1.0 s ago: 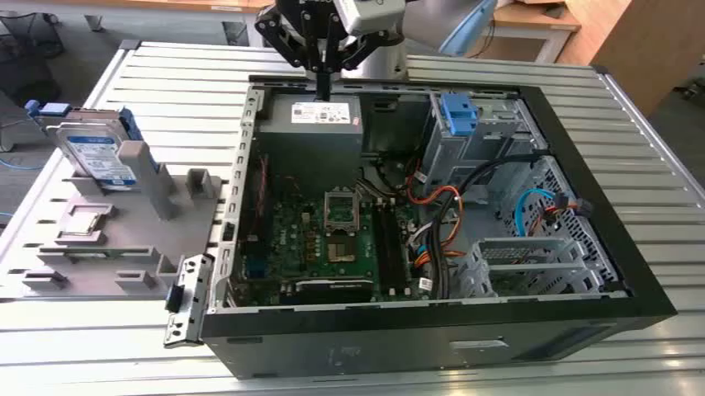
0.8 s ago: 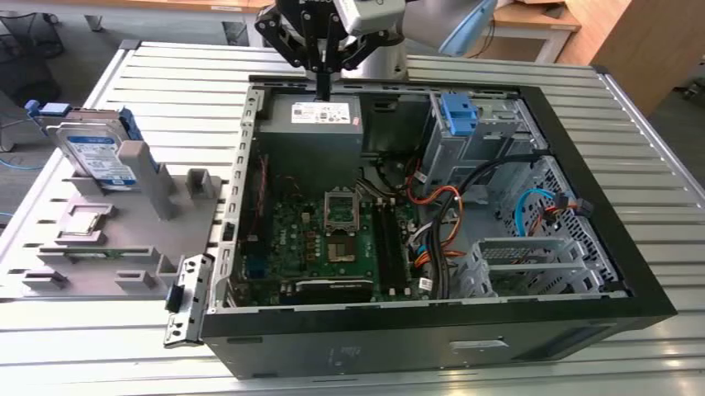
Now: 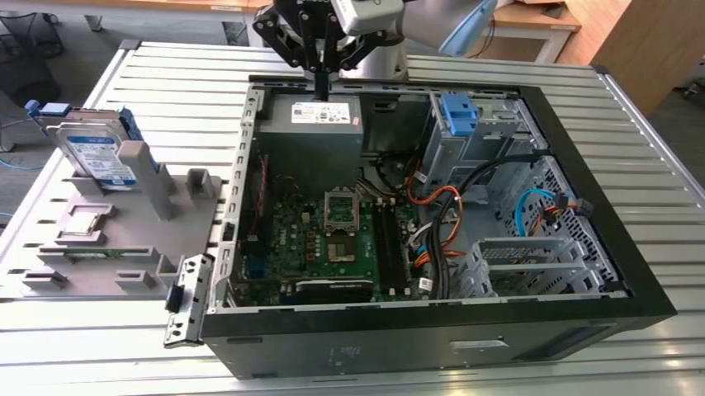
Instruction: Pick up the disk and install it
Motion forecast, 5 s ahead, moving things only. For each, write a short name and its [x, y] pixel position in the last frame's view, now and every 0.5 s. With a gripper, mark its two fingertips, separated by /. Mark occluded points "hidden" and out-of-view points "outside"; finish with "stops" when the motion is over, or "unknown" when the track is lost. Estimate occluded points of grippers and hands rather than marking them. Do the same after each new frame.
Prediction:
gripper: [323, 98]/[323, 98] [321, 98]/[321, 98] [318, 98]/[317, 98] [315, 98]/[314, 98] [311, 99]/[311, 99] [307, 99]/[307, 99] [302, 99]/[301, 99] [296, 100]/[295, 100] [289, 100]/[289, 100] [283, 100]/[282, 100] [276, 100]/[275, 100]

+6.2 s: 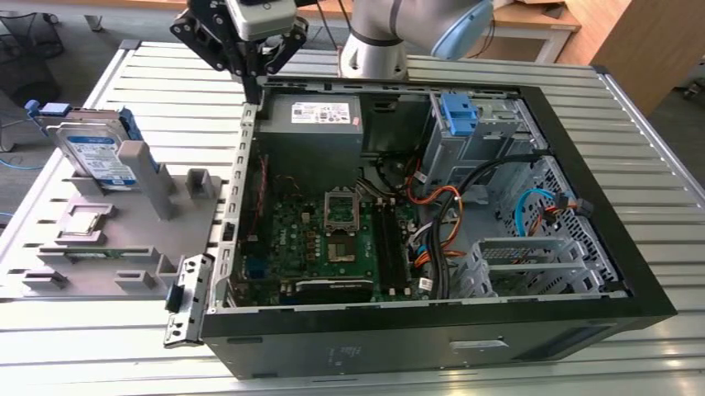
gripper: [257, 101]/[256, 101] [249, 101]/[249, 101] [241, 101]/[240, 101] [232, 101]/[231, 101] [223, 102]/[222, 102] [213, 102]/[213, 102] [205, 102]/[204, 102] [196, 102]/[195, 102] [187, 102]/[186, 102] [177, 102]/[176, 102] [170, 103]/[169, 103]

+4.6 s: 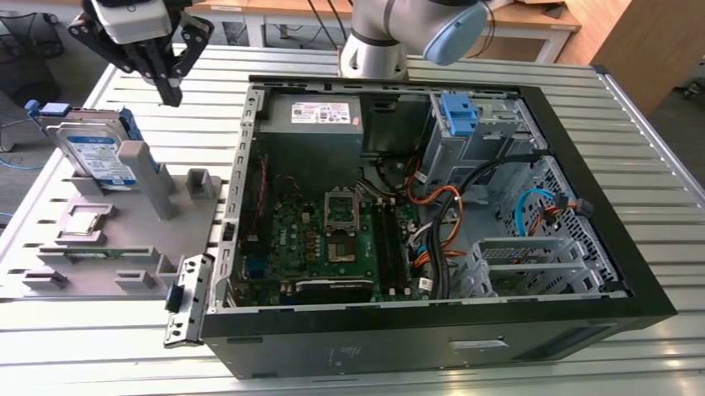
gripper: [175, 103]/[175, 102] [169, 103]/[168, 103] [162, 103]/[162, 103] [155, 103]/[154, 103] [147, 103]/[146, 103] [139, 103]/[139, 103] [132, 103]/[131, 103] [124, 104]/[124, 104] [119, 104]/[118, 104] [114, 104]/[114, 104] [109, 104]/[108, 104]

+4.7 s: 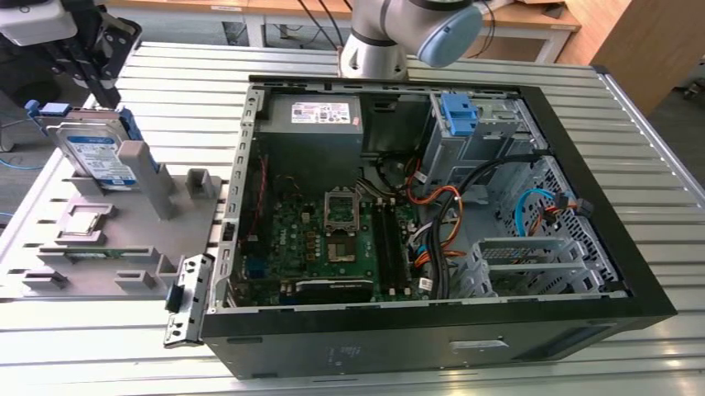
gripper: [112, 104]/[112, 104] [106, 104]/[106, 104] [102, 104]/[101, 104] [102, 104]/[101, 104] [99, 103]/[99, 103] [97, 102]/[96, 102] [94, 101]/[94, 101] [91, 99]/[90, 99] [86, 98]/[86, 98] [81, 97]/[80, 97] [76, 97]/[76, 97]

